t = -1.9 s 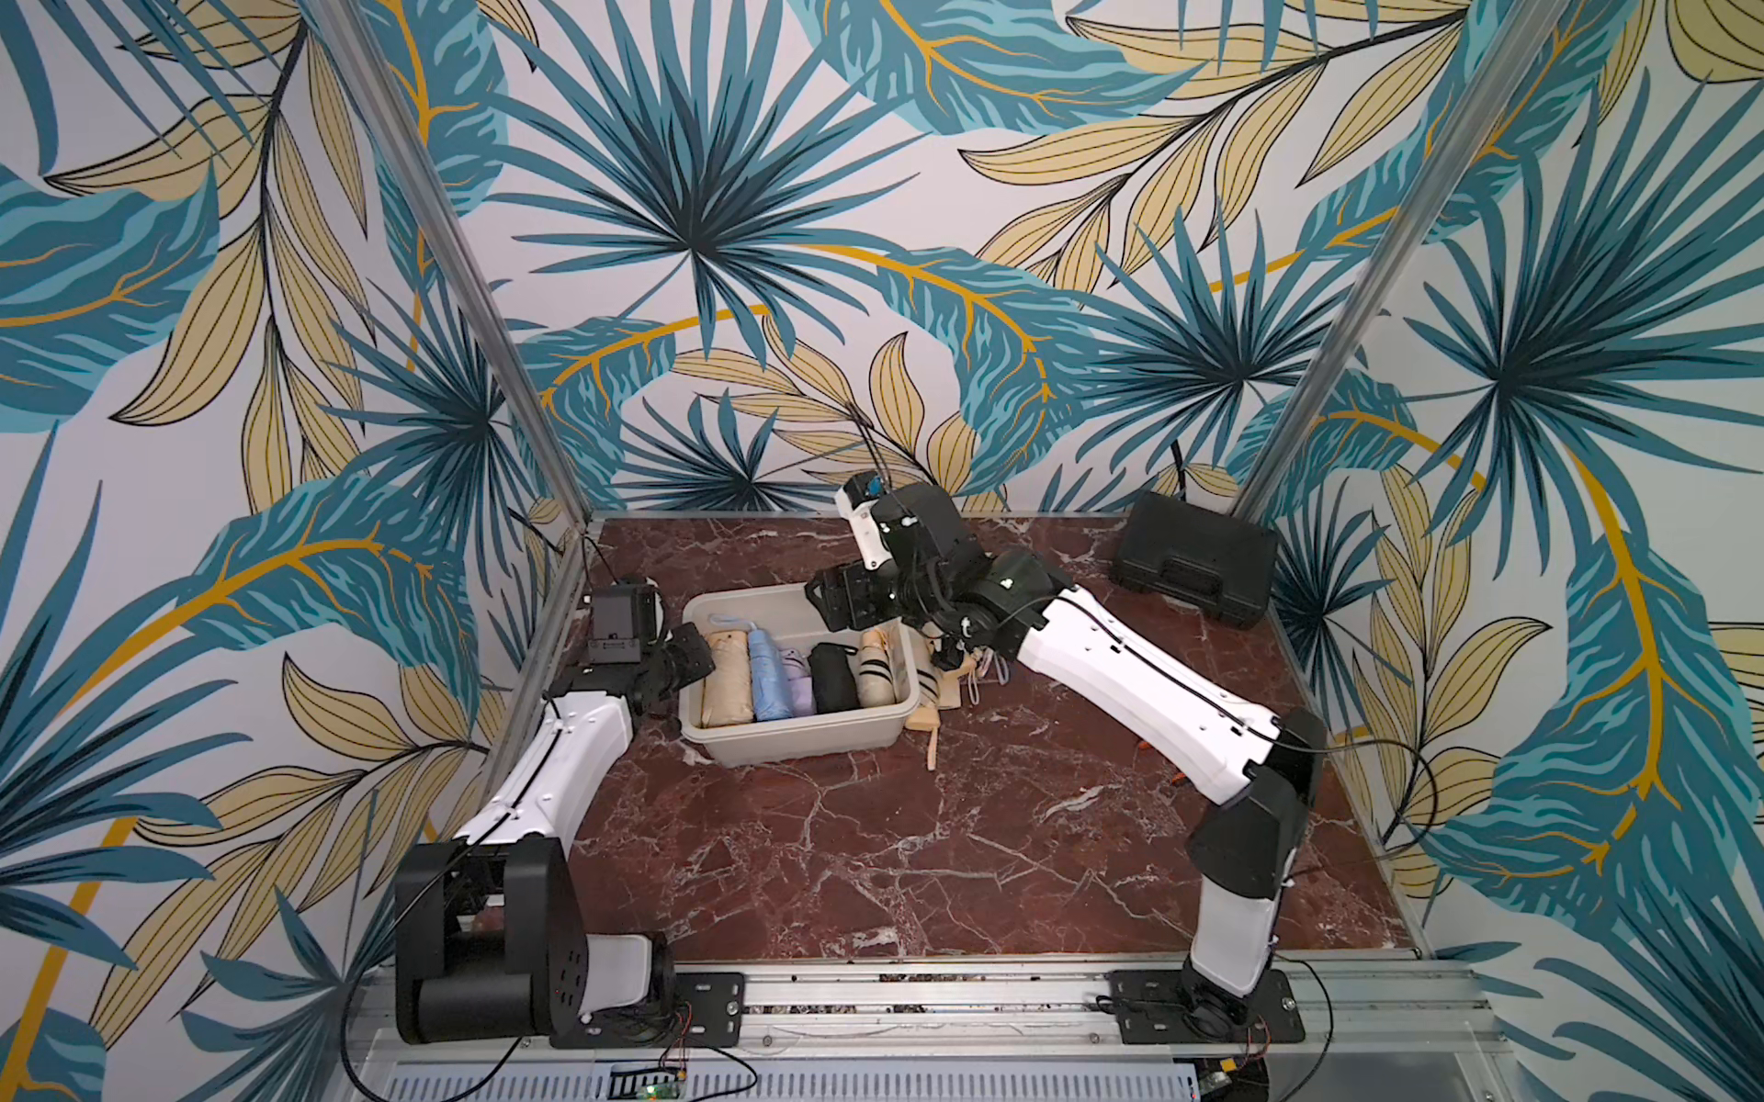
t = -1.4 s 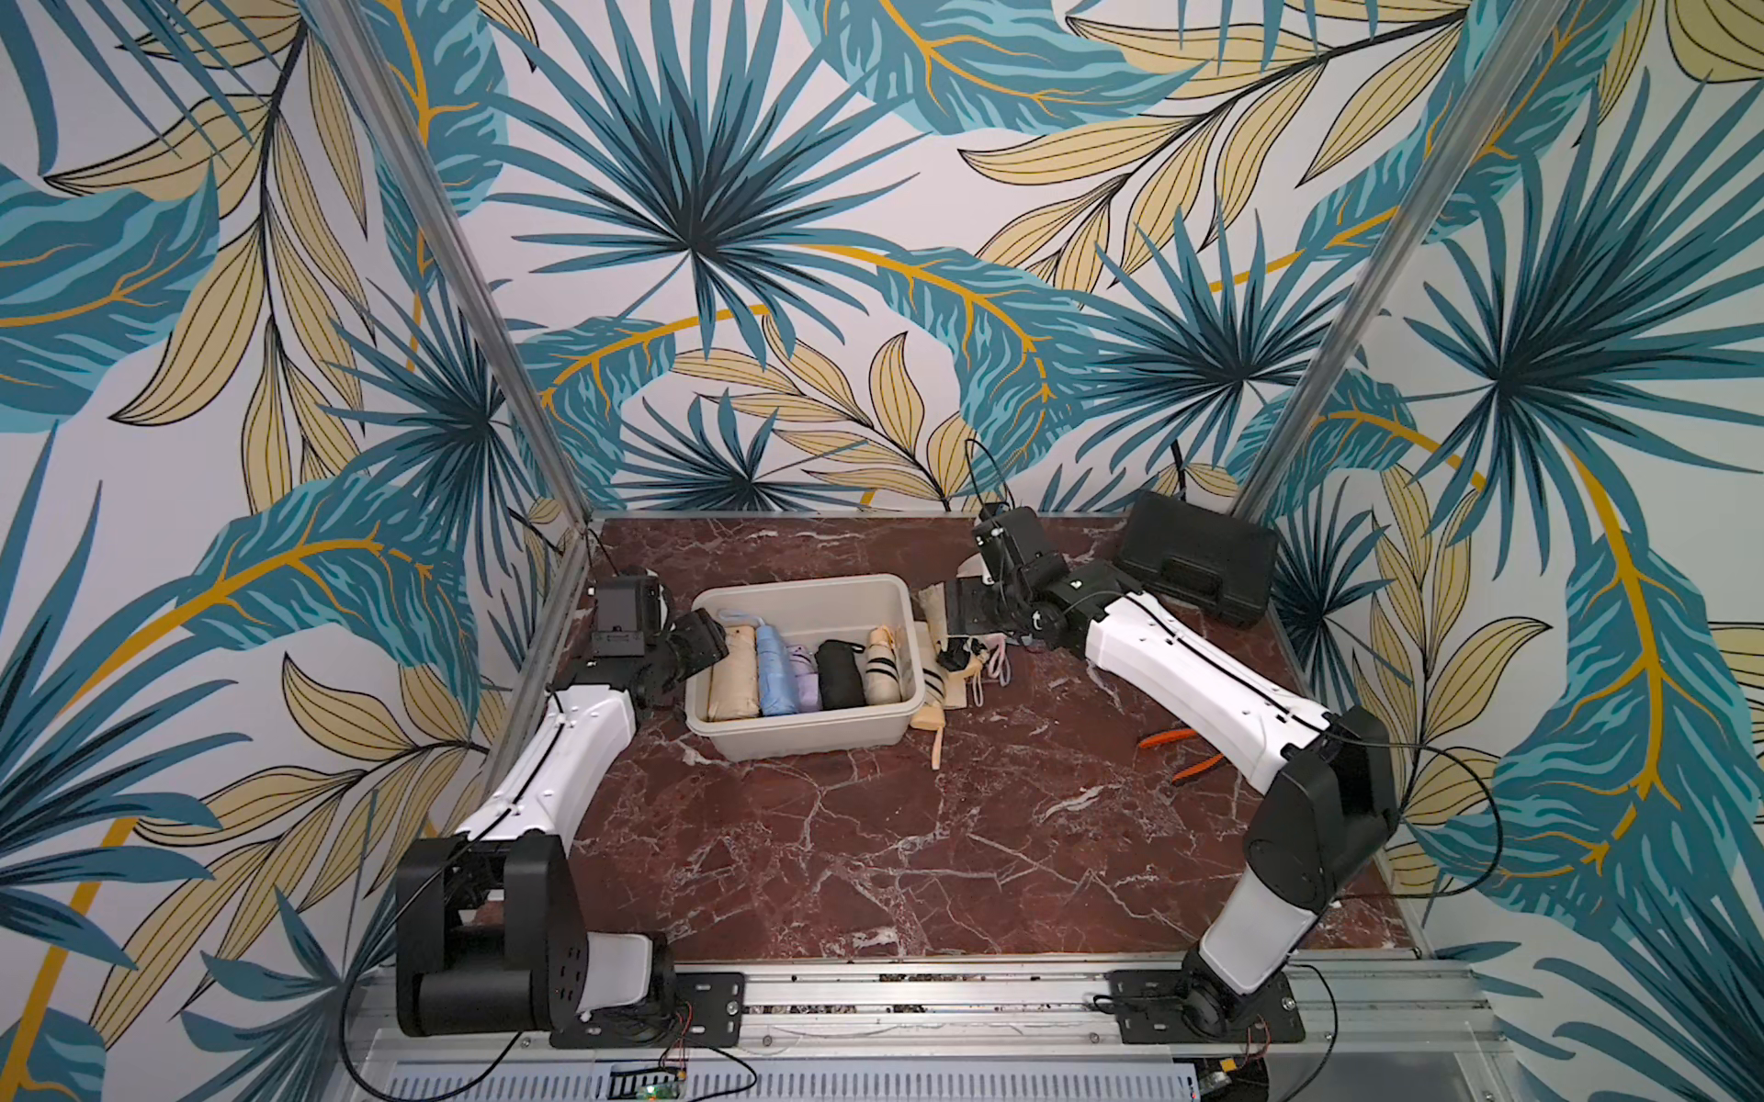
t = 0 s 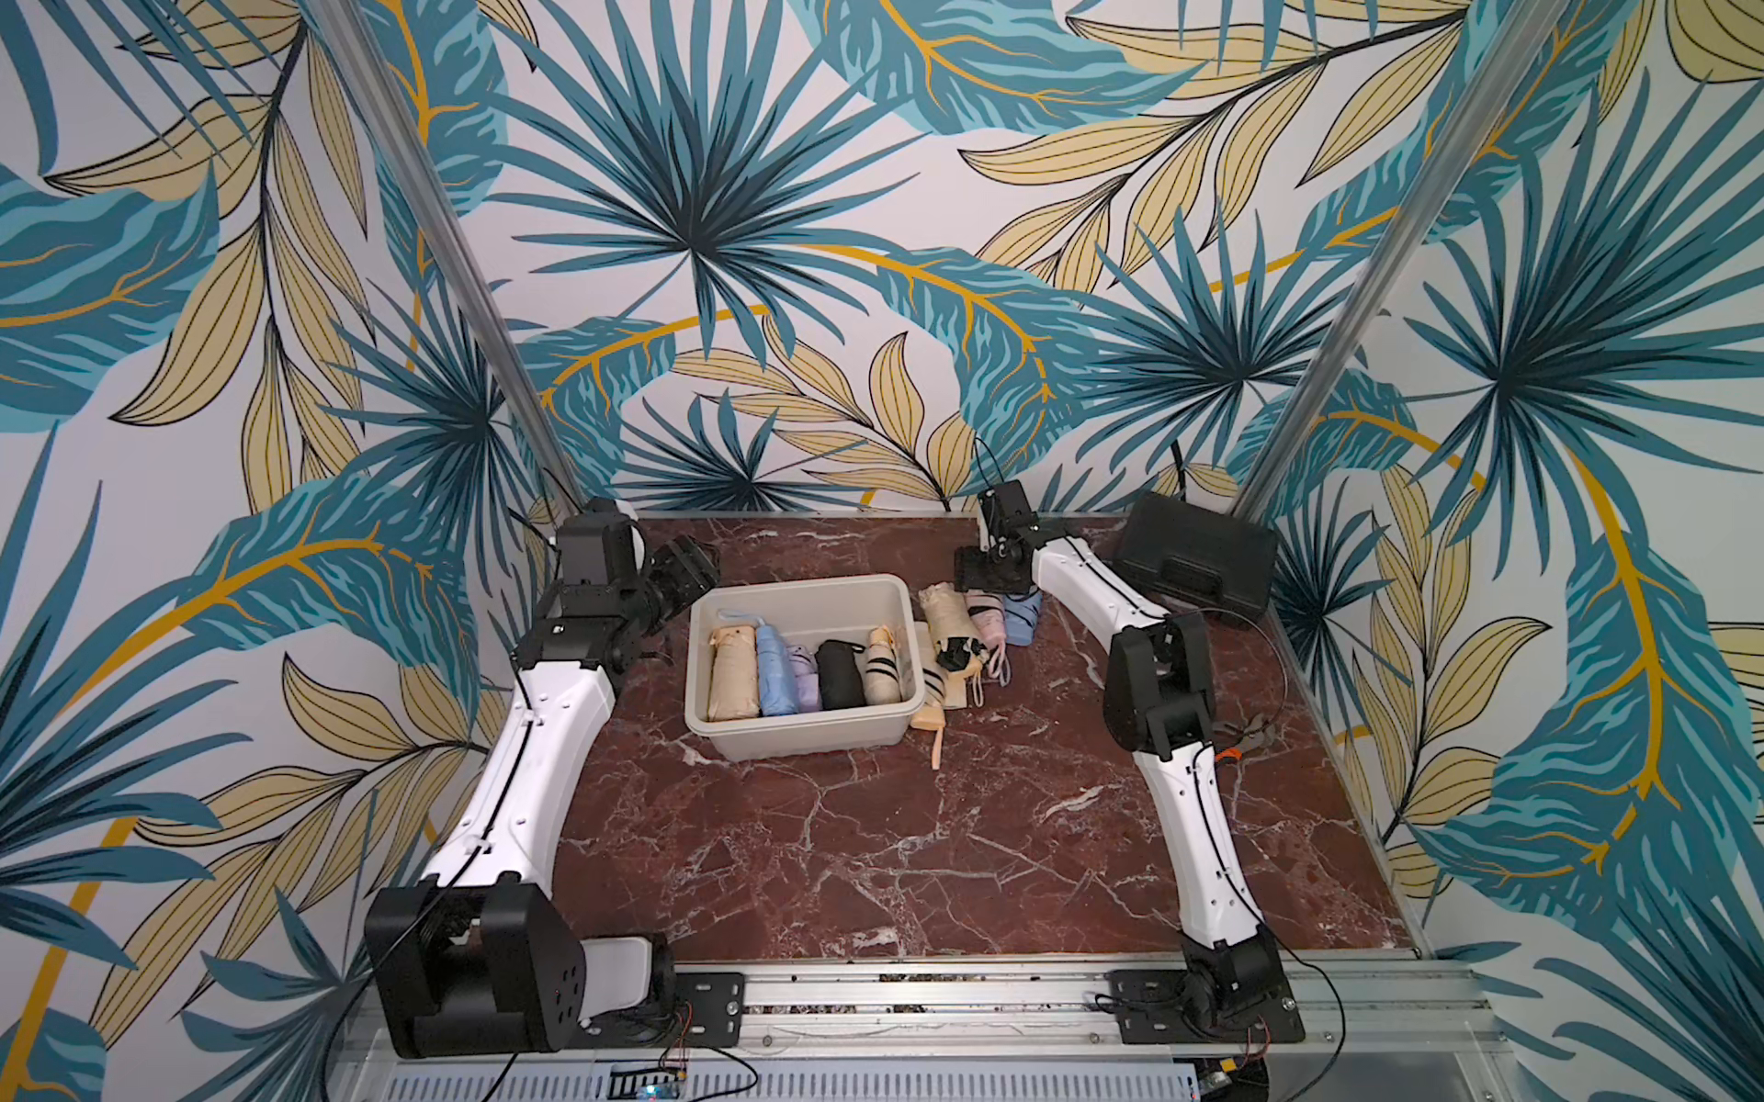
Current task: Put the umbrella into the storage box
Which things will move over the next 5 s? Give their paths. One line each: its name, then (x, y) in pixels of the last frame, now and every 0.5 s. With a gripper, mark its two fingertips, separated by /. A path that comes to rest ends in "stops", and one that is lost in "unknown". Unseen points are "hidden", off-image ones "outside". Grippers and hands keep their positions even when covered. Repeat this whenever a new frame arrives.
pink folded umbrella: (984, 601) (985, 597) (994, 575) (974, 550) (918, 549) (897, 555) (874, 584) (872, 614) (921, 674) (932, 693) (933, 696)
left gripper: (686, 540)/(717, 576) (683, 536)/(713, 571) (718, 523)/(753, 546) (820, 535)/(857, 540) (890, 561)/(920, 571) (891, 567)/(918, 579) (871, 592)/(899, 606) (844, 624)/(868, 646) (886, 653)/(889, 689) (903, 665)/(893, 700) (905, 650)/(890, 703)
right gripper: (962, 584)/(1003, 592) (967, 579)/(1002, 587) (978, 548)/(1010, 564) (956, 514)/(987, 544) (900, 507)/(932, 541) (899, 503)/(933, 540) (921, 512)/(956, 554) (947, 575)/(995, 609) (918, 638)/(970, 661) (911, 690)/(958, 695) (921, 696)/(953, 704)

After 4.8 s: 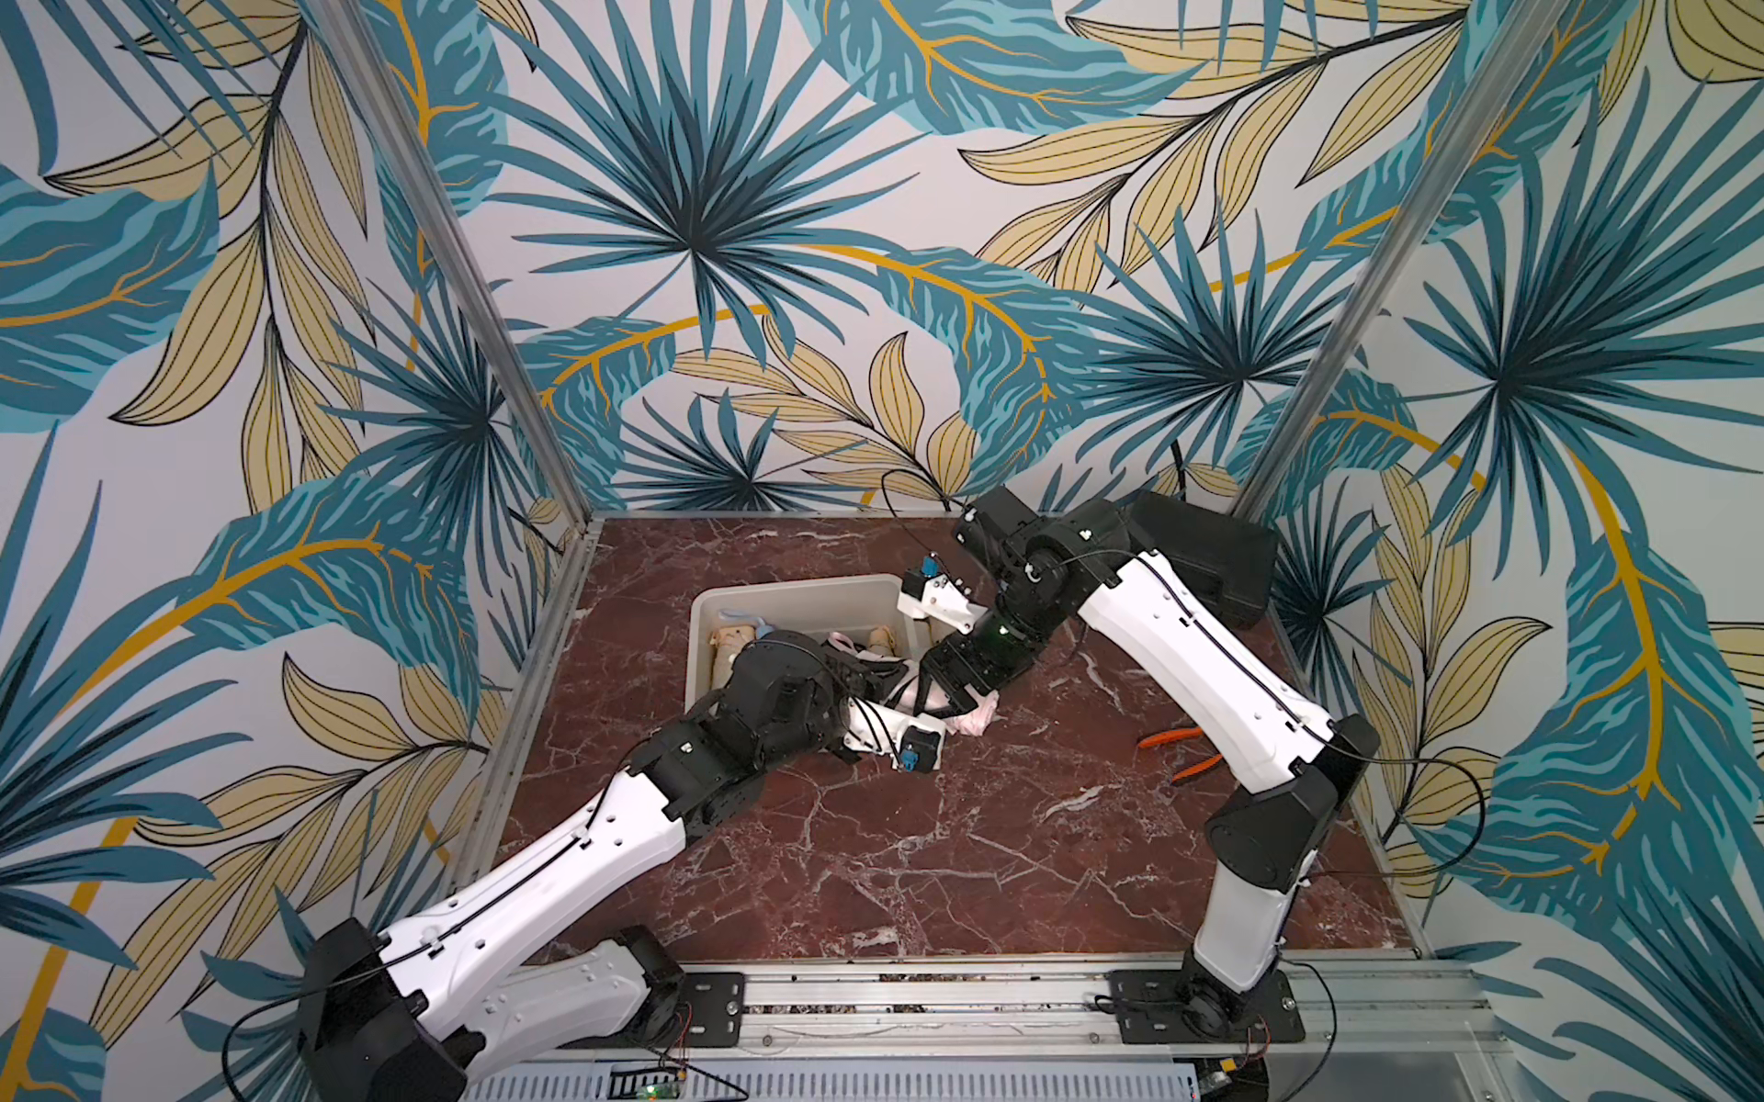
pink folded umbrella: (934, 697) (932, 694) (923, 658) (875, 661) (828, 664) (814, 669) stops
left gripper: (907, 667)/(893, 703) (901, 617)/(885, 705) (791, 617)/(821, 689) (763, 635)/(792, 696) (734, 653)/(762, 704) (738, 660)/(763, 708) (752, 631)/(779, 675) (779, 577)/(803, 619) (794, 548)/(816, 590) stops
right gripper: (918, 703)/(954, 705) (926, 683)/(951, 703) (915, 672)/(940, 656) (863, 671)/(893, 666) (812, 670)/(847, 676) (791, 674)/(834, 680) (821, 649)/(866, 658) (897, 617)/(938, 630) (928, 604)/(972, 612) (932, 607)/(977, 610) (952, 608)/(992, 613)

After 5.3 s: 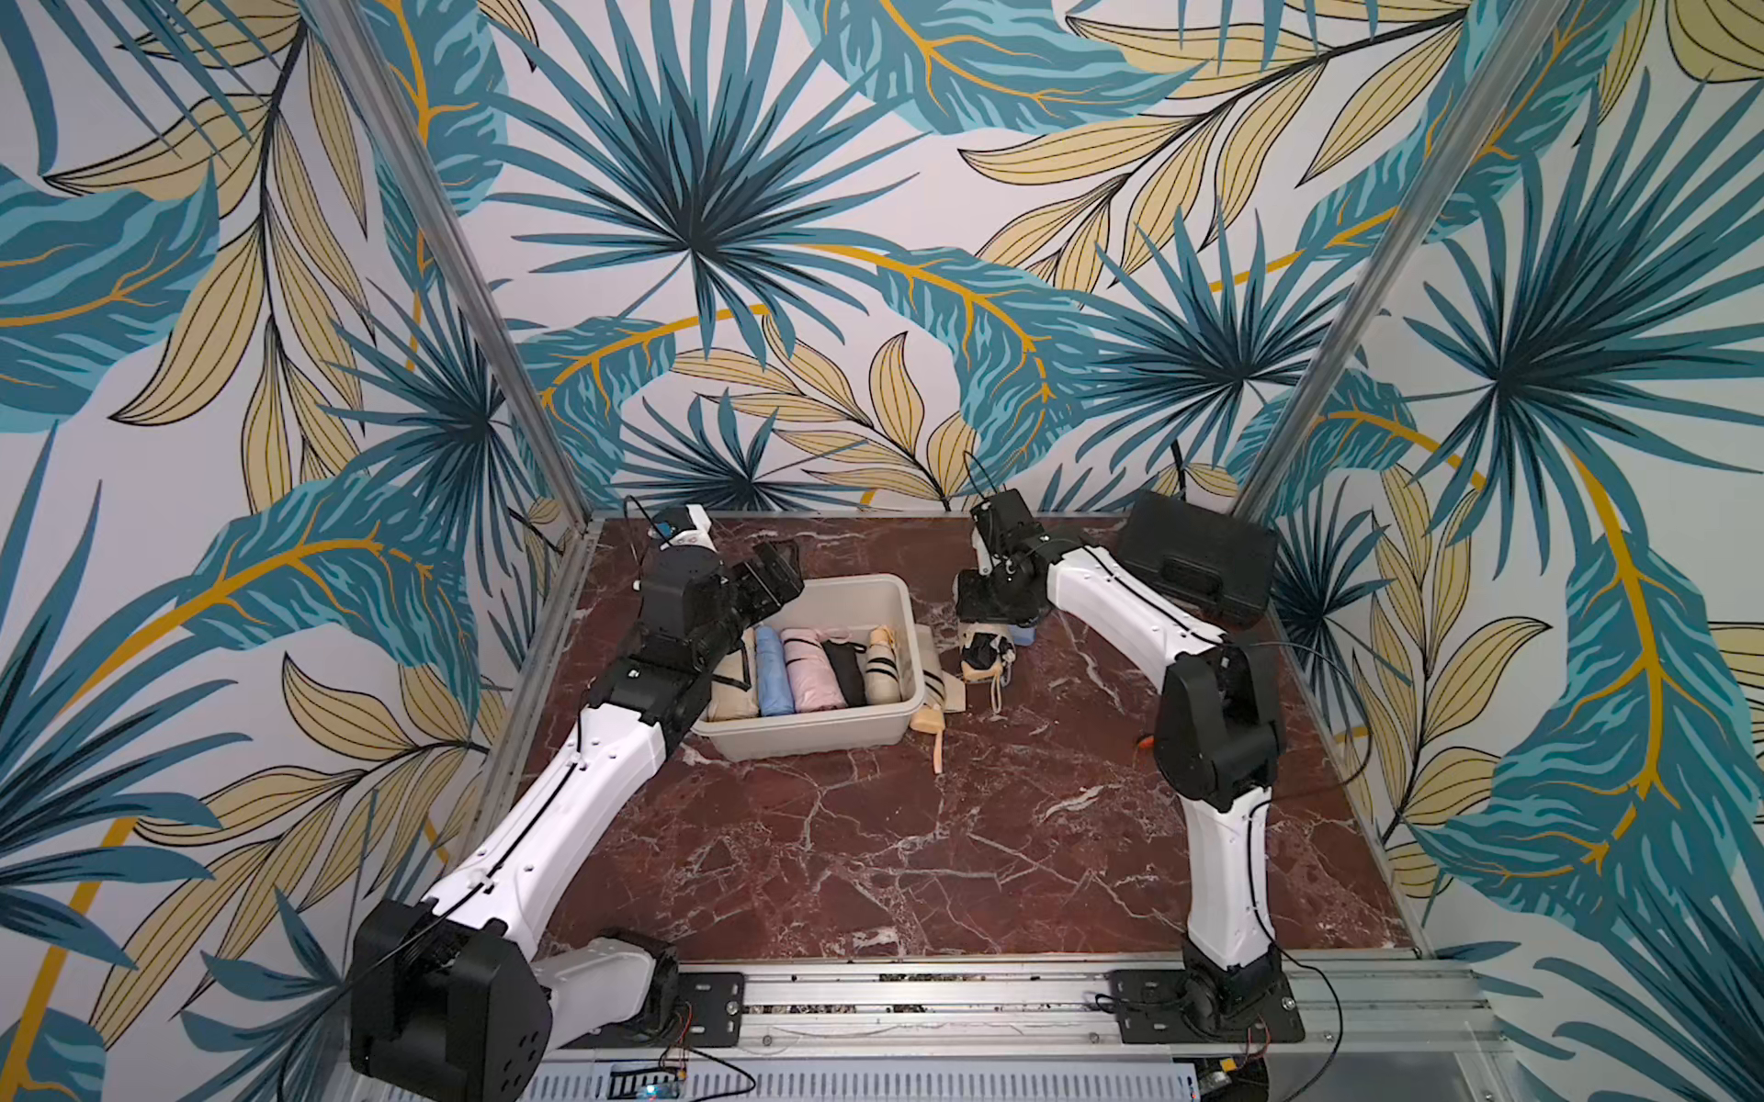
beige folded umbrella with black trim: (984, 625) (980, 595) (922, 584) (870, 580) (863, 589) (876, 617) (896, 649) (912, 661) (915, 669) (918, 680) (904, 704)
left gripper: (786, 543)/(802, 584) (807, 560)/(837, 584) (825, 586)/(868, 595) (836, 597)/(871, 612) (841, 600)/(874, 617) (855, 628)/(882, 647) (874, 657)/(893, 680) (885, 666)/(903, 691) (890, 672)/(908, 697) (893, 669)/(910, 708) (787, 620)/(811, 633)
right gripper: (962, 609)/(1001, 614) (955, 578)/(990, 596) (895, 564)/(930, 595) (847, 554)/(882, 590) (851, 558)/(883, 599) (914, 605)/(942, 647) (961, 646)/(982, 690) (916, 628)/(935, 684) (902, 639)/(933, 678) (901, 650)/(934, 680) (903, 682)/(921, 718)

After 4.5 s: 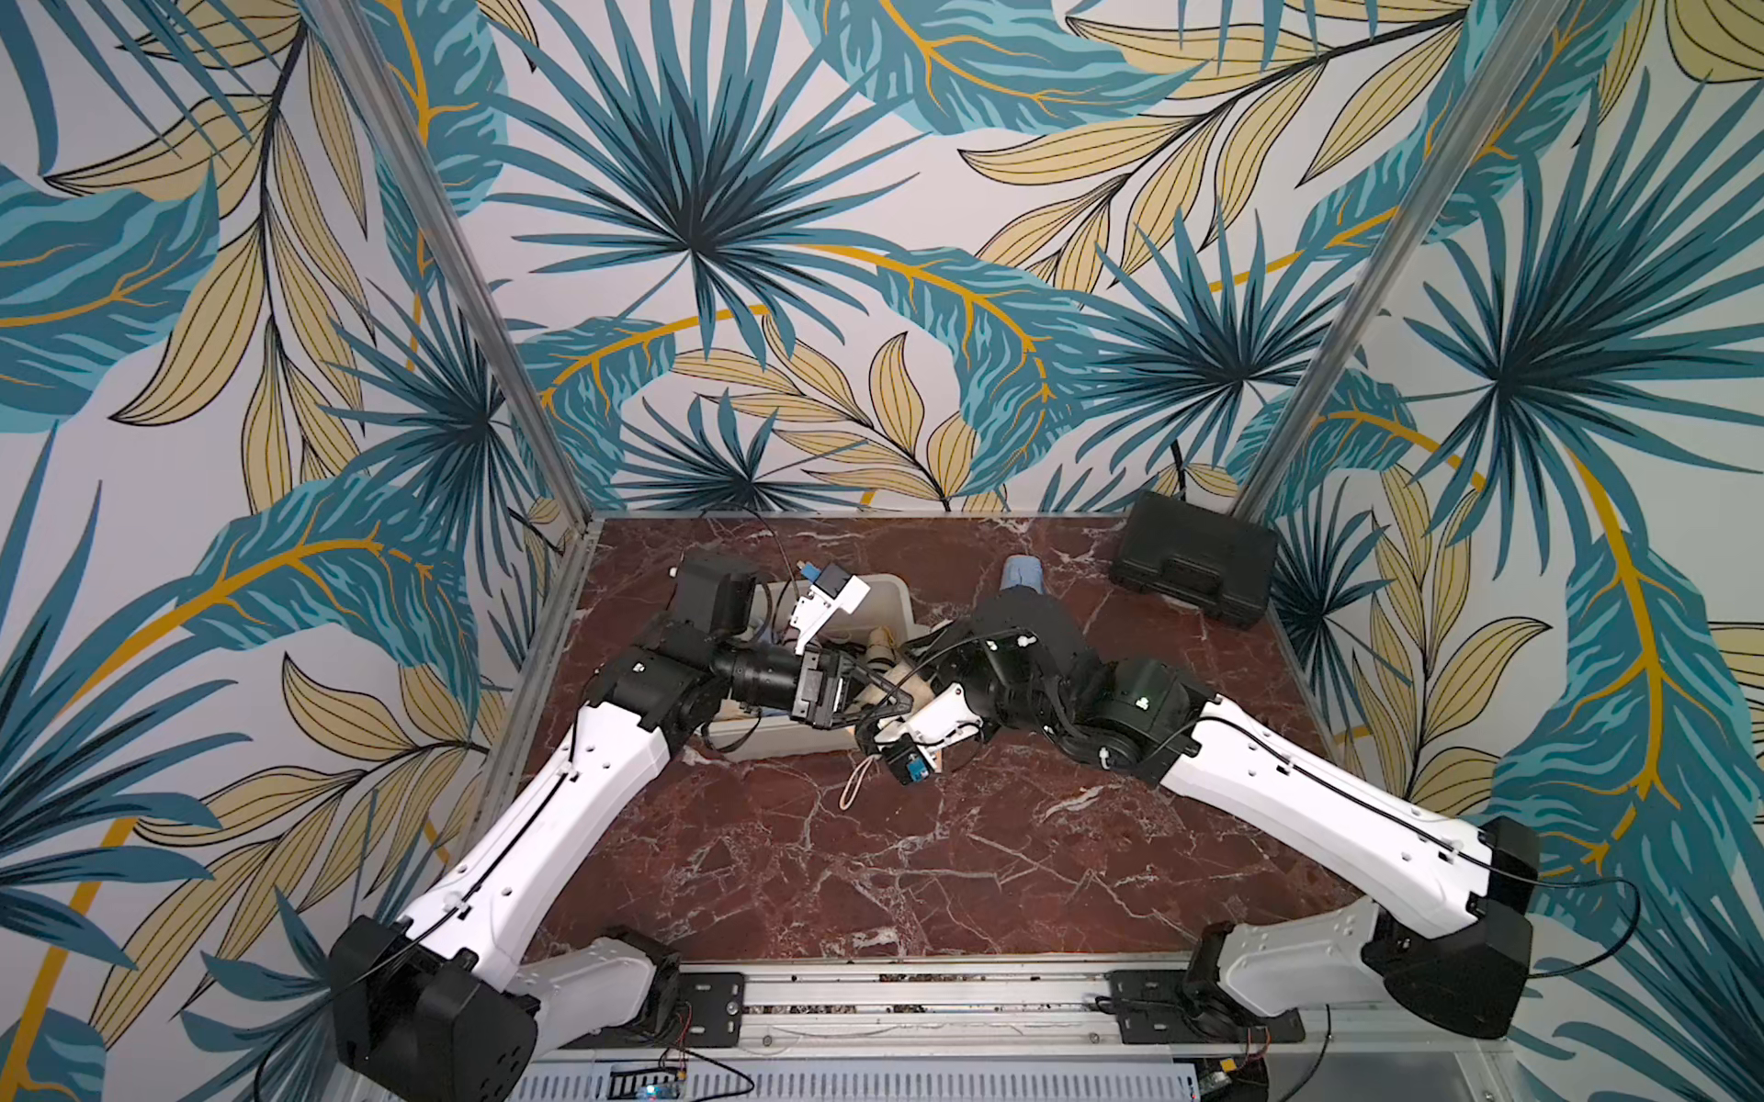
beige folded umbrella with black trim: (918, 680) (904, 704) (854, 667) (831, 648) (840, 659) (850, 663) stops
left gripper: (893, 669)/(910, 708) (787, 620)/(811, 633) (724, 602)/(749, 631) (716, 613)/(738, 660) (721, 623)/(743, 670) (724, 624)/(746, 669) (731, 611)/(752, 657) (744, 587)/(761, 632) (754, 559)/(772, 603) (755, 542)/(775, 584) (758, 534)/(780, 576)
right gripper: (901, 650)/(934, 680) (903, 682)/(921, 718) (853, 669)/(877, 685) (817, 668)/(853, 668) (818, 679)/(858, 681) (814, 674)/(858, 680) (868, 630)/(907, 641) (956, 597)/(994, 607) (982, 604)/(1031, 612) stops

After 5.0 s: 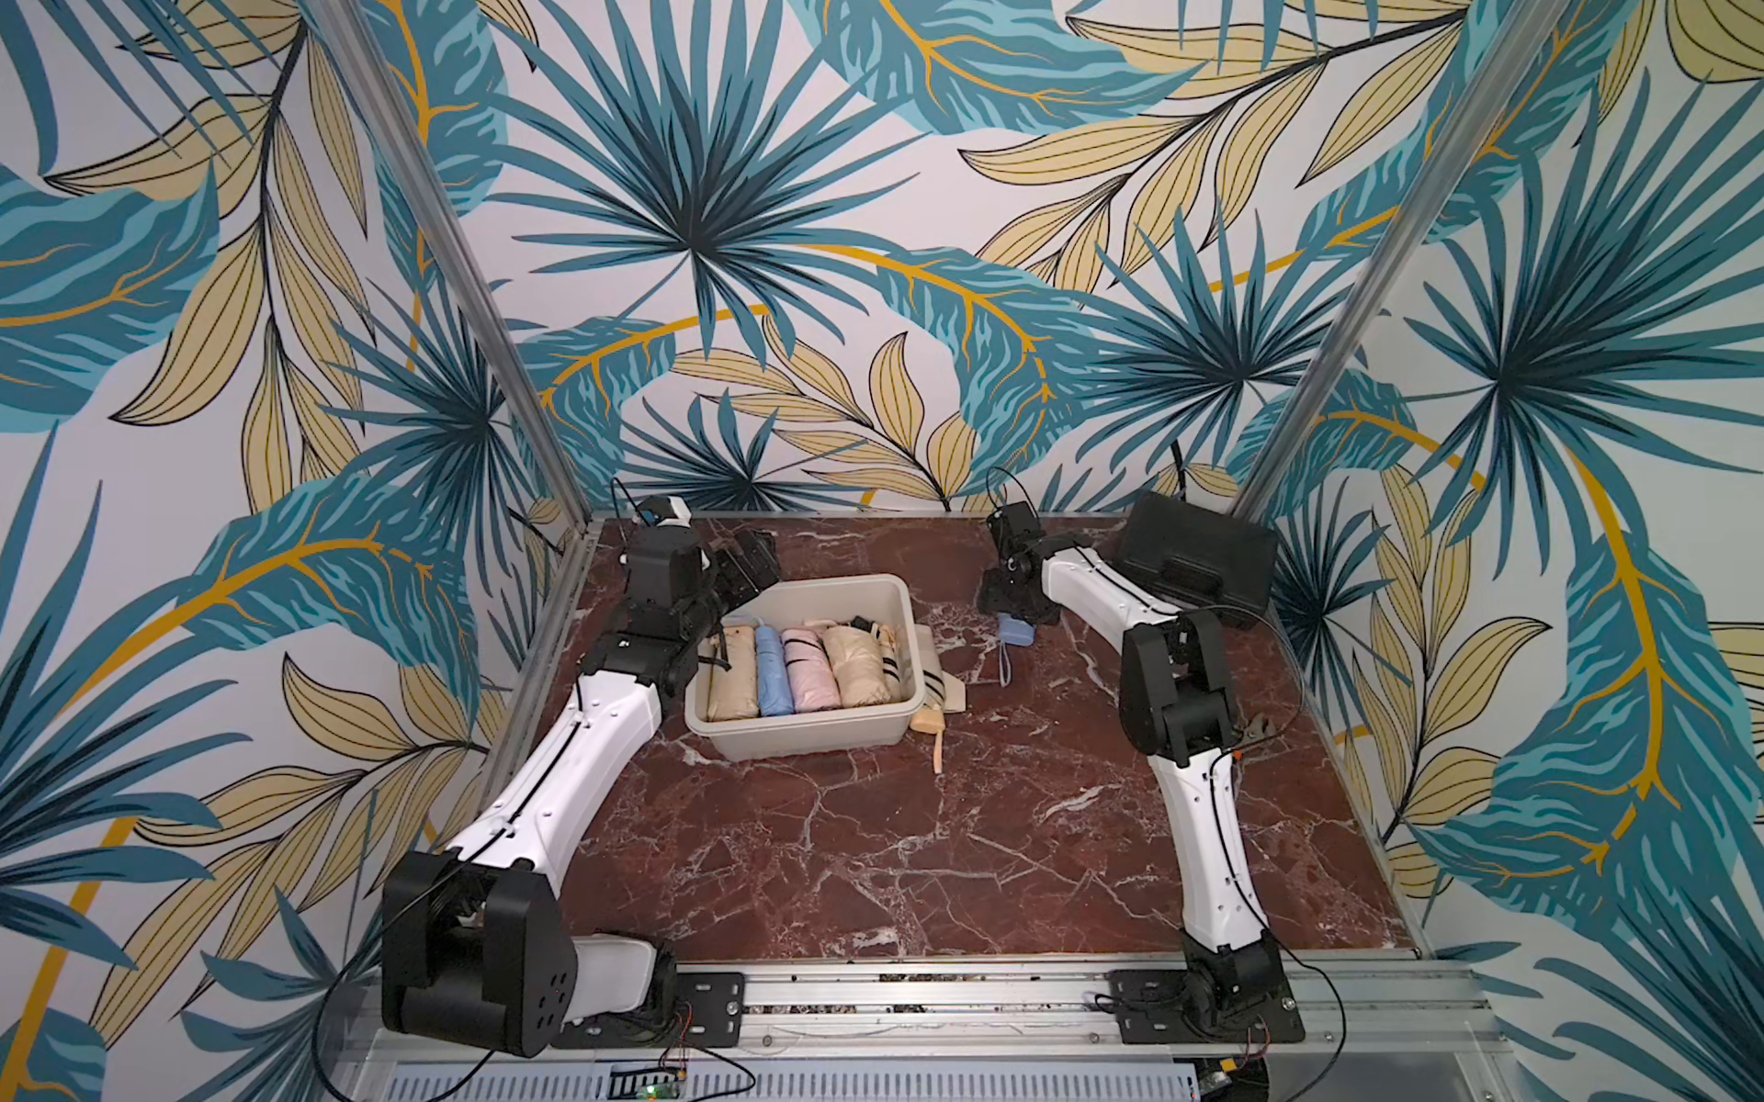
light blue folded umbrella: (1020, 601) (1025, 591) (1019, 568) (969, 569) (924, 600) (903, 611) (893, 600) (876, 573) (848, 537) (838, 531) (834, 530)
left gripper: (758, 534)/(780, 576) (762, 533)/(782, 574) (766, 538)/(794, 560) (794, 553)/(834, 561) (836, 566)/(872, 581) (848, 574)/(877, 593) (844, 568)/(872, 585) (826, 553)/(853, 564) (794, 533)/(819, 537) (785, 530)/(811, 533) (776, 535)/(800, 537)
right gripper: (989, 606)/(1034, 614) (1003, 600)/(1041, 609) (1001, 579)/(1034, 596) (961, 589)/(992, 591) (922, 628)/(952, 607) (909, 640)/(937, 612) (905, 628)/(946, 631) (907, 595)/(950, 631) (889, 537)/(916, 587) (838, 507)/(867, 560) (825, 509)/(853, 555)

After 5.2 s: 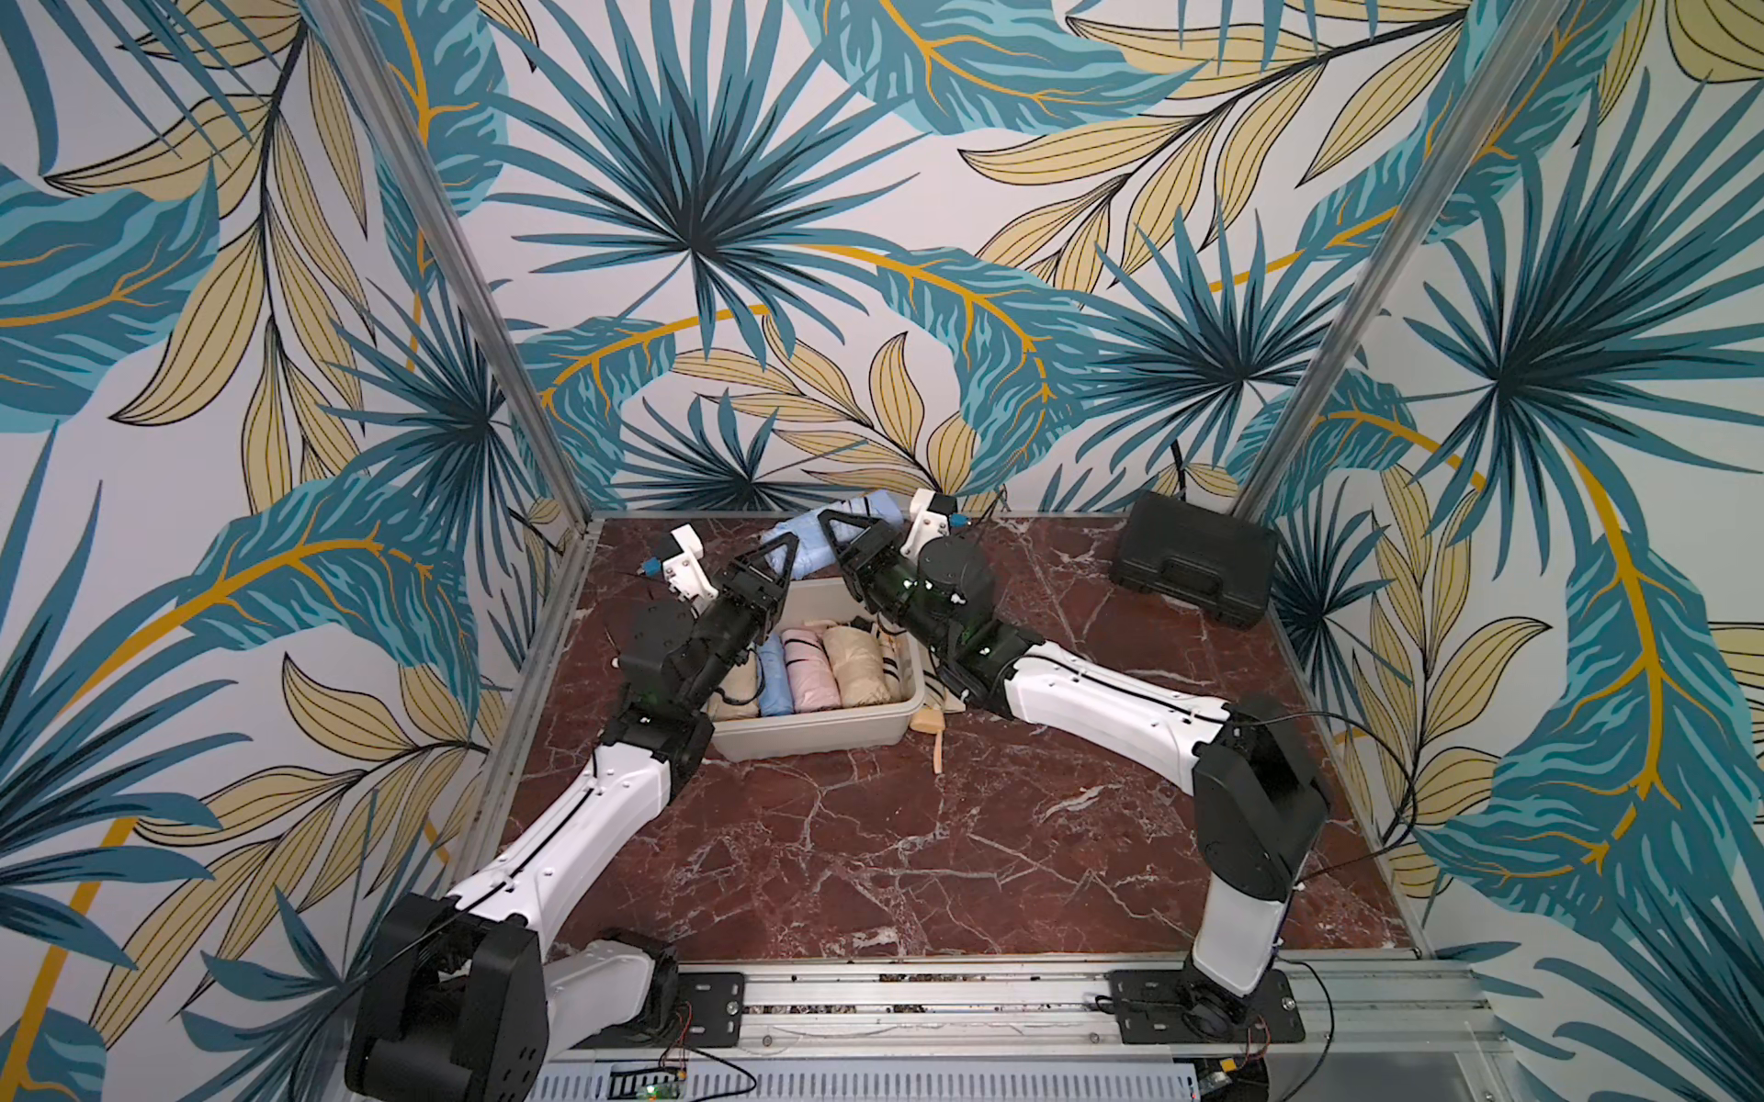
light blue folded umbrella: (832, 532) (838, 551) (786, 601) (755, 642) (739, 667) stops
left gripper: (772, 537)/(797, 540) (730, 592)/(772, 590) (703, 636)/(728, 672) (689, 642)/(717, 678) (692, 634)/(717, 669) (699, 620)/(721, 656) (705, 604)/(731, 620) (711, 586)/(742, 596) (715, 572)/(748, 583) stops
right gripper: (821, 512)/(849, 557) (824, 537)/(849, 576) (769, 592)/(802, 612) (736, 636)/(775, 647) (722, 658)/(763, 669) (796, 592)/(823, 628) (925, 601)/(937, 638) (944, 616)/(957, 650) (921, 636)/(944, 663) (921, 648)/(947, 668) (947, 655)/(975, 674)

